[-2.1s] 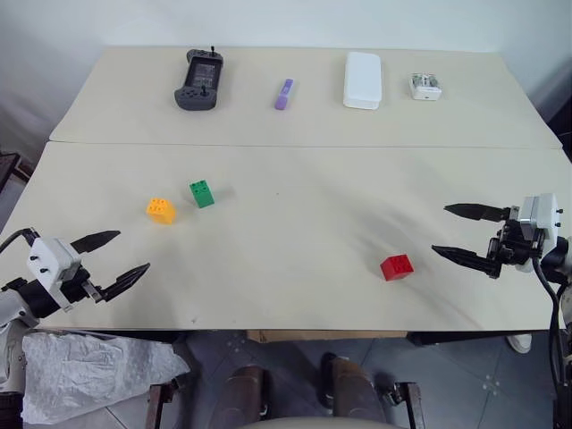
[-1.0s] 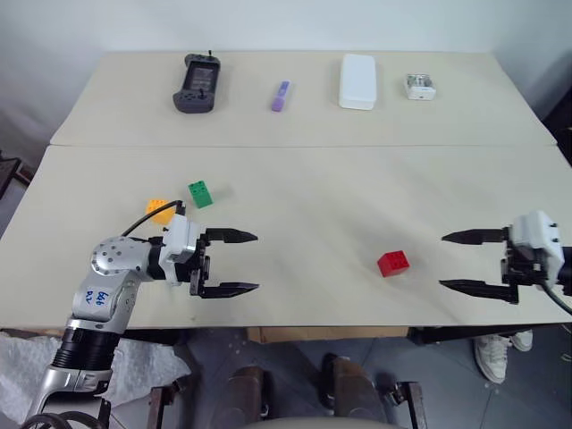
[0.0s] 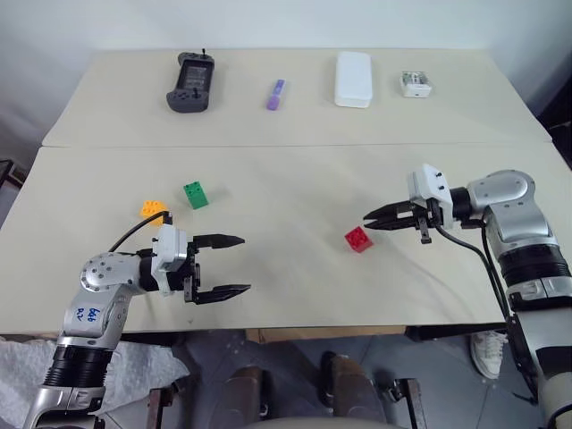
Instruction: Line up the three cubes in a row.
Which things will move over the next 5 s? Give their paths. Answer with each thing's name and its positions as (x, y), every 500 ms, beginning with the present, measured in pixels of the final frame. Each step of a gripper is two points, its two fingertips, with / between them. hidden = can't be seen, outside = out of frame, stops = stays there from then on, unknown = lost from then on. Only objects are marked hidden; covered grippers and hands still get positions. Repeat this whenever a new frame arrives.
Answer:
red toy block: (358, 240) (356, 255) (355, 254) (353, 255) (351, 250) (351, 243) (350, 236) (344, 231) (333, 224) stops
yellow toy block: (155, 213) (162, 210) (161, 210) (162, 210) (161, 211) (163, 210) (166, 209) (161, 211) (154, 213) (154, 213) (158, 211)
left gripper: (245, 240)/(251, 286) (240, 243)/(247, 288) (239, 245)/(246, 288) (239, 244)/(247, 287) (239, 242)/(247, 285) (239, 239)/(247, 282) (238, 237)/(246, 279) (233, 235)/(241, 277) (226, 232)/(235, 275) (210, 218)/(224, 258) (184, 195)/(207, 231)
right gripper: (363, 218)/(364, 226) (392, 214)/(394, 245) (358, 229)/(380, 266) (348, 242)/(362, 263) (347, 241)/(357, 258) (348, 236)/(353, 254) (350, 231)/(349, 249) (345, 225)/(342, 244) (334, 218)/(330, 237) (343, 212)/(338, 242) (361, 210)/(355, 245)

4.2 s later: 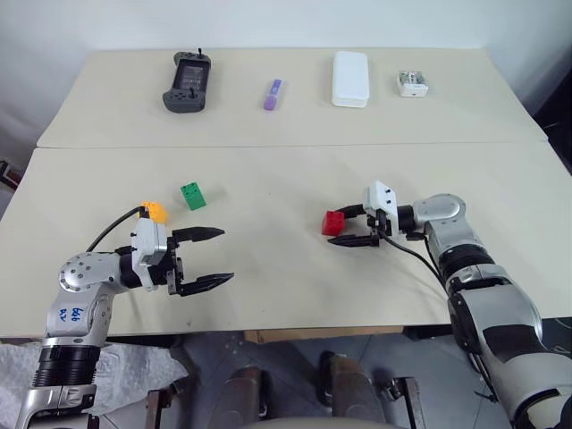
red toy block: (333, 223) (336, 224) (338, 224) stops
green toy block: (193, 196) (197, 195) (201, 194) (204, 193) (204, 192) (239, 204) (283, 220) (293, 220) stops
yellow toy block: (152, 214) (156, 212) (160, 210) (164, 209) (164, 209) hidden hidden hidden hidden (161, 209) (164, 208)
left gripper: (225, 231)/(234, 274) (200, 209)/(217, 247) (174, 186)/(200, 220) (163, 159)/(191, 191) (195, 177)/(211, 207) (239, 194)/(245, 217) (286, 210)/(284, 226) (296, 209)/(295, 226) (293, 195)/(291, 221) (156, 201)/(183, 227) (81, 222)/(124, 236)
right gripper: (332, 214)/(327, 240) (350, 211)/(345, 243) (369, 209)/(362, 246) (383, 208)/(378, 249) (380, 214)/(374, 257) (387, 216)/(380, 259) (396, 217)/(388, 260) (395, 222)/(387, 266) (389, 222)/(382, 265) (353, 211)/(351, 260) (337, 209)/(339, 261)

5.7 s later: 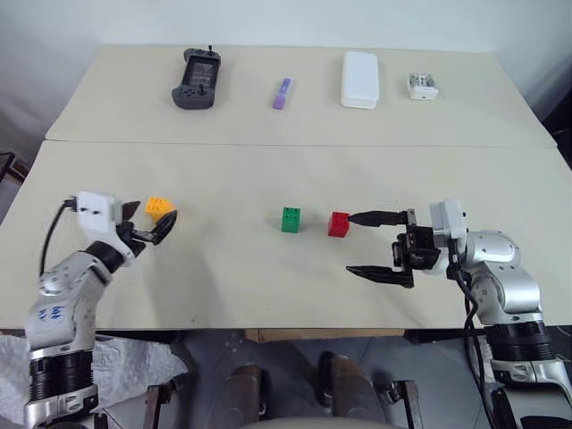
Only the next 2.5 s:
yellow toy block: (160, 210) (156, 208) (212, 206) (245, 221) (261, 217) (259, 216)
left gripper: (140, 201)/(177, 210) (151, 207)/(172, 211) (210, 198)/(218, 220) (245, 213)/(248, 232) (260, 207)/(263, 229) (256, 198)/(257, 229)
right gripper: (348, 218)/(346, 267) (347, 223)/(344, 273) (368, 227)/(367, 274) (376, 232)/(371, 280) (381, 235)/(373, 283) (385, 235)/(376, 283)

